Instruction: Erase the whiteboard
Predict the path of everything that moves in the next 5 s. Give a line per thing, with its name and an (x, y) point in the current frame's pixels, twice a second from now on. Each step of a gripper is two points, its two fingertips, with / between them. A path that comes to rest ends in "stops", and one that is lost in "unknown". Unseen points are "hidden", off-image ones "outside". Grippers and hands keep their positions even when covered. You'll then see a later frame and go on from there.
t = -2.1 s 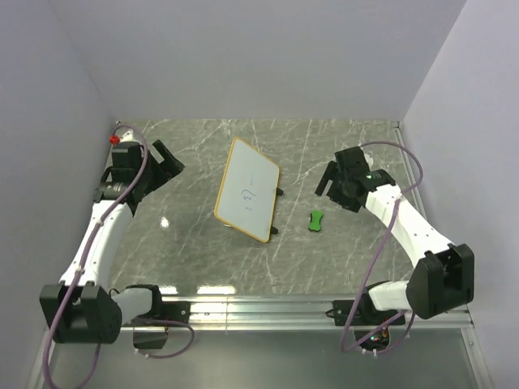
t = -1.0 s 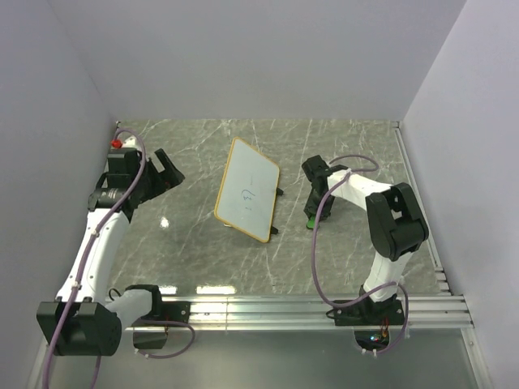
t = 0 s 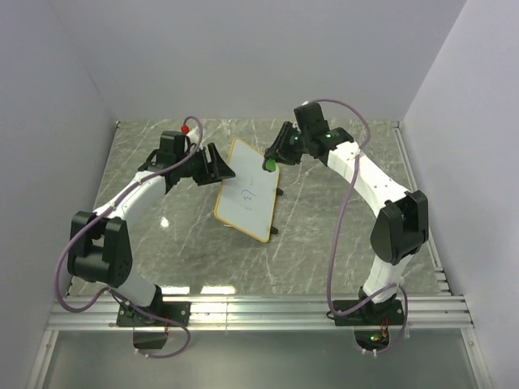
green bone-shaped eraser: (271, 160) (245, 176) (241, 192) (249, 206) (233, 185) (253, 221) (259, 210) (249, 170) (267, 167) (257, 178) (250, 192)
robot's right gripper: (266, 155)/(272, 159) (240, 171)/(246, 174) (238, 191)/(243, 194) (248, 206)/(254, 209) (225, 176)/(231, 179) (249, 221)/(255, 224) (255, 204)/(261, 207) (243, 164)/(248, 168) (266, 165)/(271, 170) (249, 171)/(254, 175) (254, 202)/(259, 206)

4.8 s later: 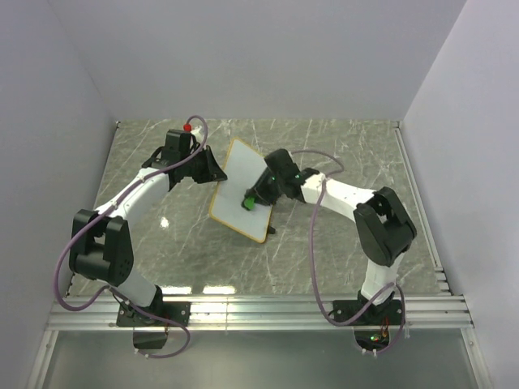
green bone-shaped eraser: (250, 200) (251, 175) (260, 184) (256, 193) (263, 186) (255, 187) (255, 196) (256, 187) (246, 179) (264, 189) (253, 188)
robot's right gripper: (247, 196)/(252, 200) (252, 174)/(257, 179) (255, 170)/(259, 175) (252, 198)/(258, 202) (264, 178)/(269, 182) (250, 181)/(255, 186) (257, 193)/(262, 197) (269, 193)/(273, 198) (243, 174)/(248, 178) (265, 186)/(270, 191) (252, 184)/(257, 189)

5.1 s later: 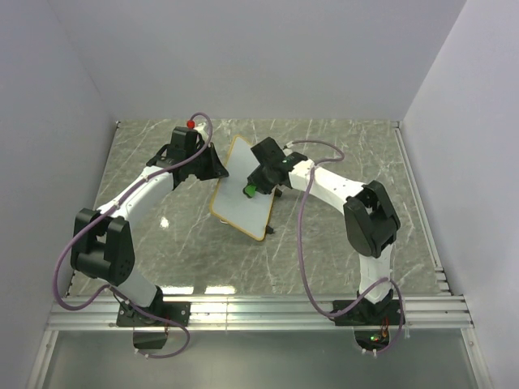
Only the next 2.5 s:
green bone-shaped eraser: (251, 188) (261, 199) (315, 229) stops
robot's left gripper: (227, 174)/(228, 174) (232, 174)/(233, 174) (231, 183)/(237, 181) (223, 189)/(239, 187) (198, 170)/(220, 170) (173, 183)/(198, 180)
robot's right gripper: (250, 184)/(255, 188) (260, 192)/(265, 196) (309, 220)/(321, 227) (299, 201)/(323, 212) (313, 186)/(336, 196) (337, 196)/(360, 204)

